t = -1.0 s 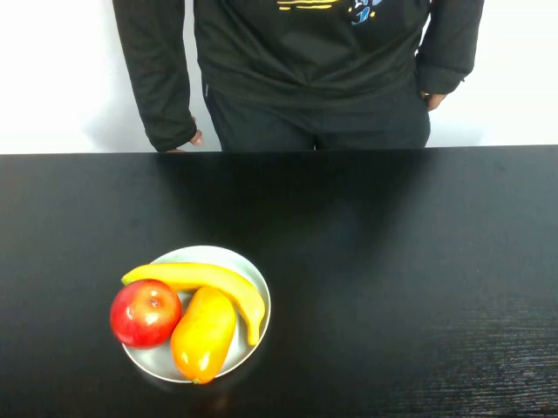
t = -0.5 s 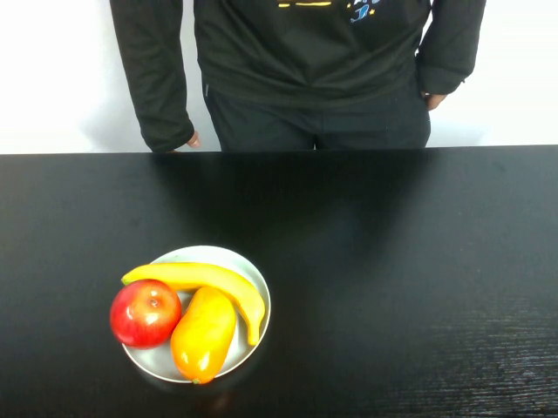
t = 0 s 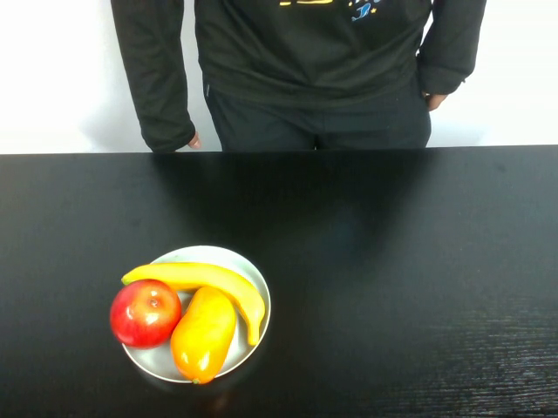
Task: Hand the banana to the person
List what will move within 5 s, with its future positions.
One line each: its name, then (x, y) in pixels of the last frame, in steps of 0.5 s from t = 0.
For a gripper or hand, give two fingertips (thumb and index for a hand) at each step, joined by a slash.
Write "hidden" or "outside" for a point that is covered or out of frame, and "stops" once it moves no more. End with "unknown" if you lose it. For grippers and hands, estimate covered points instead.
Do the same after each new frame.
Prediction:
yellow banana: (206, 282) (206, 282) (206, 282) (206, 282) (206, 282) (206, 282) (206, 282) (203, 283) (199, 279) (194, 272) (173, 244)
red apple: (146, 313) (146, 313) (146, 313) (146, 313) (146, 313) (146, 313) (146, 313) (142, 315) (138, 317) (133, 320) (133, 320)
yellow-orange mango: (204, 335) (204, 335) (204, 335) (204, 335) (204, 335) (204, 335) (204, 335) (199, 341) (195, 344) stops
white plate: (194, 314) (194, 314) (194, 314) (194, 314) (194, 314) (194, 314) (194, 314) (191, 315) (188, 317) stops
hand on the left: (197, 146)/(178, 154) (202, 144)/(188, 152) (203, 142)/(191, 151) (201, 143)/(188, 151) (196, 144)/(182, 152) (192, 143)/(178, 151) (194, 143)/(182, 150) (195, 142)/(185, 150) (196, 141)/(186, 149) (198, 139)/(187, 147) (174, 91)/(192, 134)
robot's left gripper: outside outside (4, 347)/(4, 347) (84, 339)/(84, 339) (153, 279)/(153, 279) (185, 236)/(186, 264) (209, 250)/(204, 282) (206, 262)/(200, 293) (205, 270)/(199, 297) (203, 262)/(198, 282) (180, 234)/(180, 257)

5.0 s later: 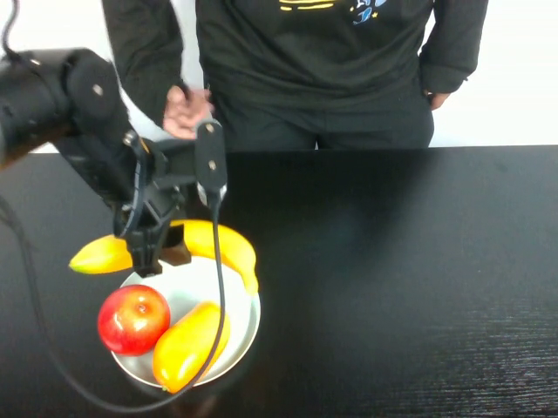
yellow banana: (173, 244) (135, 222) (100, 207) (119, 138) (183, 114) (251, 144) (269, 158) (271, 158) (277, 155) (276, 154) (271, 154)
hand on the left: (174, 91)/(192, 134) (187, 172)/(277, 265) (180, 162)/(270, 255) (175, 158)/(262, 251) (181, 149)/(254, 235) (194, 132)/(246, 211) (212, 161)/(246, 188) (224, 168)/(250, 177) (234, 165)/(257, 174) (233, 164)/(256, 173) (229, 163)/(252, 172)
robot's left gripper: (180, 234)/(180, 257) (133, 212)/(147, 234) (77, 184)/(95, 209) (100, 129)/(116, 154) (226, 97)/(237, 120) (253, 140)/(262, 161) (253, 120)/(270, 157) (210, 36)/(211, 37) (66, 176)/(67, 176) outside outside

